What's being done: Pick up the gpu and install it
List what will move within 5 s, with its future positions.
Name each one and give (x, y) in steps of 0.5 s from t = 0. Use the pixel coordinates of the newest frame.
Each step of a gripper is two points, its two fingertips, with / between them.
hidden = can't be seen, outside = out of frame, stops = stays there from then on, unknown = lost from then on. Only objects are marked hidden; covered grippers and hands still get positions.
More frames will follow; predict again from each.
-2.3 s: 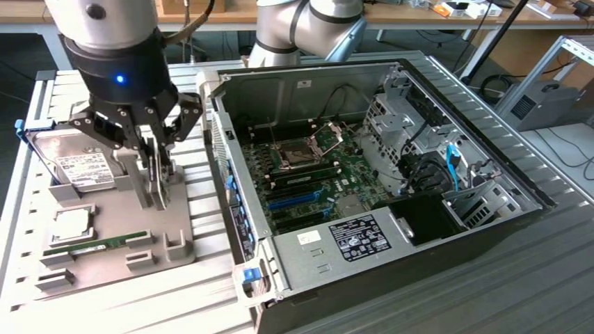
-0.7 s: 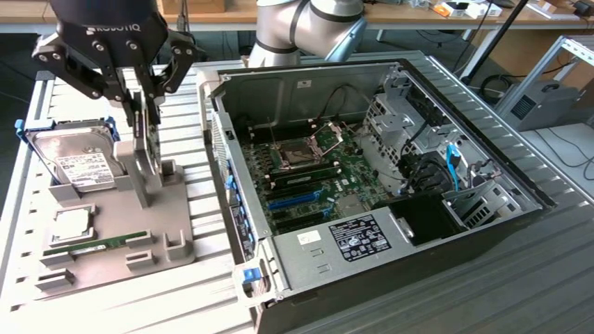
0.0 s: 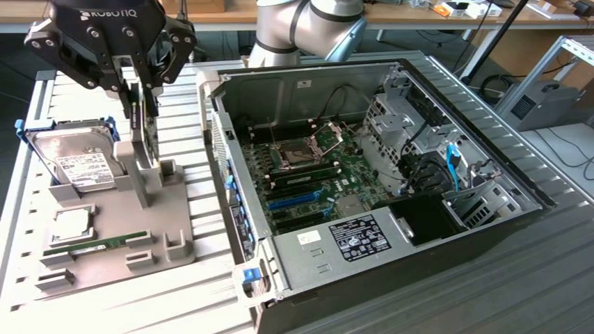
graphics card: (142, 124) (142, 124) (142, 124) (145, 124) (149, 123) (159, 121) (169, 119) (179, 117) (188, 115) (199, 113) (211, 111)
gripper: (149, 107)/(132, 109) (149, 107)/(132, 109) (149, 107)/(132, 109) (150, 107)/(133, 108) (155, 107)/(138, 108) (161, 106)/(145, 107) (170, 104)/(153, 106) (183, 103)/(167, 104) (192, 102)/(176, 103) (202, 100)/(186, 102) (213, 99)/(198, 100)

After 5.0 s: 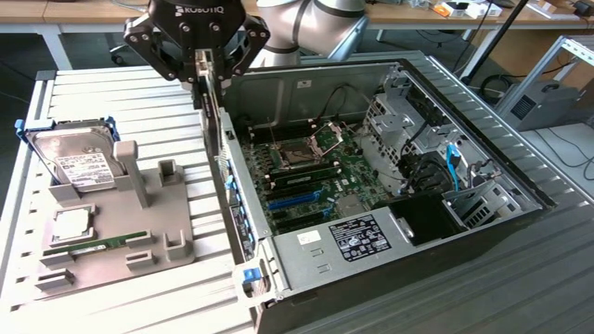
graphics card: (211, 111) (224, 110) (237, 108) (251, 106) (264, 104) (278, 102) (288, 101) (292, 99) (302, 98) (311, 96) (321, 94)
gripper: (213, 99)/(198, 100) (226, 98)/(211, 99) (241, 97)/(227, 98) (254, 95)/(240, 96) (266, 94)/(252, 95) (279, 93)/(266, 94) (285, 92)/(272, 93) (292, 91)/(279, 92) (301, 90)/(288, 91) (310, 89)/(298, 90) (320, 88)/(308, 89)

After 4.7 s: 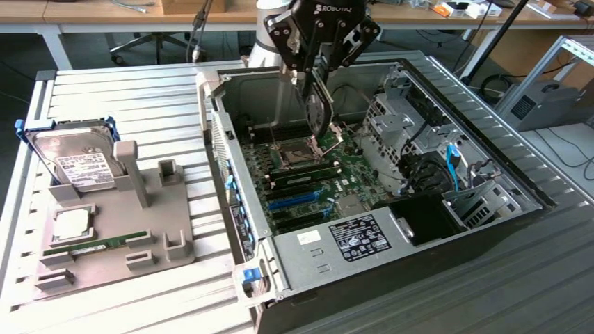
graphics card: (316, 95) (324, 94) (332, 94) (340, 92) (348, 91) (357, 89) (366, 87) (374, 86) (382, 84) (391, 83) (392, 82)
gripper: (314, 89)/(302, 90) (323, 88)/(311, 89) (332, 87)/(320, 88) (339, 86)/(328, 87) (347, 86)/(336, 86) (357, 85)/(346, 86) (371, 83)/(360, 84) (380, 82)/(370, 83) (391, 81)/(381, 82) (397, 81)/(387, 82) (400, 80)/(390, 81)

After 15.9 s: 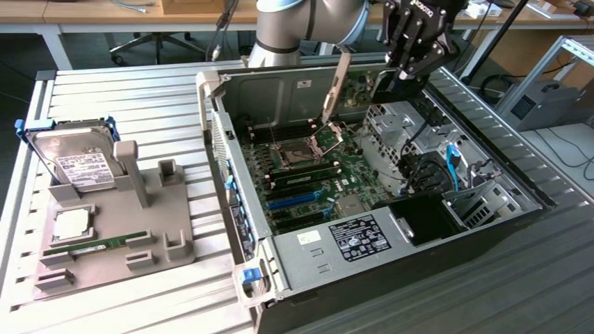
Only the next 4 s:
graphics card: (376, 86) (375, 87) (372, 88) (368, 90) (362, 93) (357, 96) (353, 99) stops
gripper: (387, 79)/(393, 86) (385, 80)/(391, 88) (384, 81)/(390, 89) (380, 82)/(386, 90) (374, 84)/(380, 92) (369, 88)/(374, 95) (365, 90)/(370, 98) (362, 93)/(367, 100) (360, 94)/(365, 102)

